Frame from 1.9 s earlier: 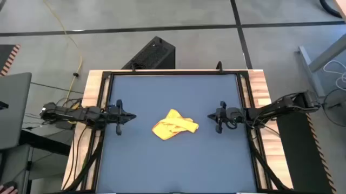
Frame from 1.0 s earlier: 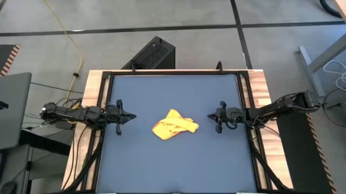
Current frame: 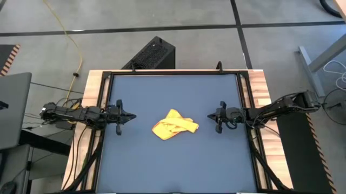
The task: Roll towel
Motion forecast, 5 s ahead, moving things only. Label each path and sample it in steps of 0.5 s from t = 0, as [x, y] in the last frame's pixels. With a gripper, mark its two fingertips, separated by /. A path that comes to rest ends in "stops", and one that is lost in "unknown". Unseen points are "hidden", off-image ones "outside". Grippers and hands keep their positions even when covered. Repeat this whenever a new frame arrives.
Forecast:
yellow towel: [174, 125] [174, 125] [174, 125] [174, 125] [174, 125] [174, 125] [173, 125] [171, 125] [170, 122] [173, 112] [174, 109]
robot's left gripper: [136, 116]/[136, 116] [136, 116]/[136, 116] [136, 116]/[136, 116] [134, 106]/[134, 106] [137, 111]/[137, 111] [137, 111]/[138, 112] [137, 112]/[138, 114] [137, 112]/[138, 114] [138, 113]/[138, 116] [138, 115]/[138, 119] [145, 114]/[146, 121]
robot's right gripper: [207, 117]/[207, 116] [207, 117]/[207, 116] [207, 116]/[207, 115] [199, 109]/[199, 108] [187, 123]/[187, 122] [189, 134]/[189, 128] [192, 129]/[193, 127] [180, 122]/[180, 122] [167, 104]/[167, 104] [167, 83]/[167, 83] [168, 80]/[168, 79]

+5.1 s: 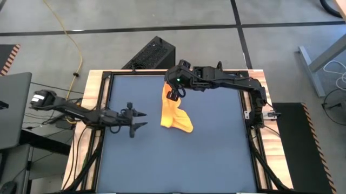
yellow towel: [174, 108] [175, 109] [175, 111] [177, 112] [171, 106] [158, 95] [158, 101] [160, 119] [161, 128] [161, 123] [161, 121]
robot's left gripper: [147, 115]/[148, 122] [164, 123]/[164, 131] [170, 121]/[171, 128] [170, 125]/[170, 125] [148, 105]/[148, 105] [125, 81]/[125, 81] [140, 129]/[140, 129] [134, 146]/[134, 146] [138, 137]/[138, 137] [135, 120]/[135, 120] [131, 115]/[131, 115]
robot's right gripper: [168, 80]/[168, 79] [172, 81]/[173, 81] [176, 83]/[176, 83] [182, 85]/[182, 85] [191, 86]/[191, 86] [188, 61]/[188, 61] [194, 121]/[194, 121] [192, 147]/[192, 147] [187, 132]/[187, 132] [184, 114]/[184, 114] [185, 108]/[185, 108]

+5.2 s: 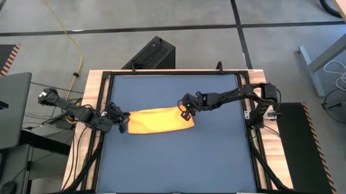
yellow towel: [161, 120] [161, 119] [161, 119] [161, 119] [161, 119] [161, 119] [161, 119] [161, 119] [161, 119] [166, 118] [174, 101]
robot's left gripper: [131, 114]/[131, 114] [131, 113]/[131, 113] [131, 112]/[131, 112] [129, 107]/[131, 110] [136, 112]/[137, 115] [142, 122]/[143, 126] [143, 128]/[143, 132] [140, 128]/[139, 132] [138, 129]/[138, 133] [143, 127]/[143, 127] [149, 88]/[149, 88]
robot's right gripper: [186, 106]/[186, 106] [187, 105]/[187, 104] [186, 104]/[187, 103] [186, 105]/[189, 101] [187, 106]/[190, 101] [188, 120]/[191, 116] [189, 126]/[190, 120] [190, 126]/[190, 119] [190, 125]/[190, 120] [191, 121]/[191, 120] [200, 99]/[200, 99]

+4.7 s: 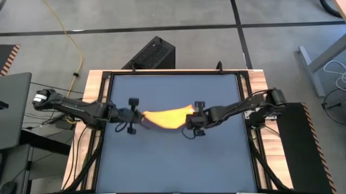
yellow towel: [170, 117] [177, 91] [175, 100] [171, 117] [167, 131] [165, 131] [166, 133] [167, 135] stops
robot's left gripper: [146, 114]/[146, 114] [151, 79]/[151, 79] [148, 119]/[148, 119] [143, 122]/[143, 122] [141, 113]/[141, 115] [138, 109]/[137, 114] [143, 107]/[143, 113] [157, 128]/[156, 133] [160, 143]/[158, 148] [164, 149]/[161, 154] [150, 144]/[147, 149]
robot's right gripper: [193, 116]/[193, 116] [202, 91]/[202, 91] [201, 140]/[201, 140] [192, 161]/[192, 161] [192, 167]/[193, 161] [183, 148]/[183, 142] [182, 133]/[183, 129] [187, 147]/[189, 143] [179, 155]/[181, 151] [187, 145]/[189, 142] [183, 147]/[185, 143]

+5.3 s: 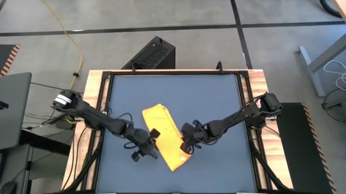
yellow towel: [166, 137] [166, 137] [166, 137] [157, 143] [149, 149] [147, 150] [147, 150] [147, 150] [151, 148] stops
robot's left gripper: [159, 151]/[155, 155] [172, 167]/[168, 171] [173, 165]/[171, 168] [154, 174]/[154, 174] [127, 176]/[127, 177] [131, 170]/[129, 174] [143, 168]/[142, 170] stops
robot's right gripper: [181, 139]/[183, 136] [180, 138]/[182, 134] [181, 142]/[183, 139] [183, 147]/[185, 143] [177, 139]/[180, 136] [167, 130]/[169, 127] [168, 129]/[169, 126] [169, 125]/[170, 123] [173, 122]/[175, 120] [176, 120]/[178, 118] [170, 125]/[171, 123]

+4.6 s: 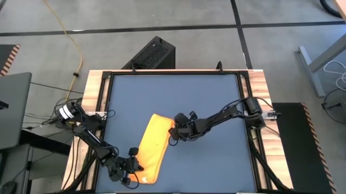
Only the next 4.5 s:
yellow towel: [152, 149] [152, 149] [152, 149] [152, 149] [151, 148] [149, 146] [148, 145] [147, 144] [147, 141] [146, 138]
robot's left gripper: [142, 169]/[142, 169] [142, 169]/[142, 169] [143, 169]/[143, 169] [143, 169]/[143, 169] [142, 169]/[142, 169] [137, 161]/[137, 161] [132, 150]/[132, 150] [132, 164]/[132, 164] [130, 155]/[130, 155] [123, 143]/[123, 143]
robot's right gripper: [176, 119]/[178, 117] [170, 125]/[172, 124] [171, 121]/[173, 120] [172, 123]/[174, 121] [174, 122]/[176, 120] [175, 123]/[177, 122] [168, 122]/[170, 120] [172, 124]/[173, 122] stops

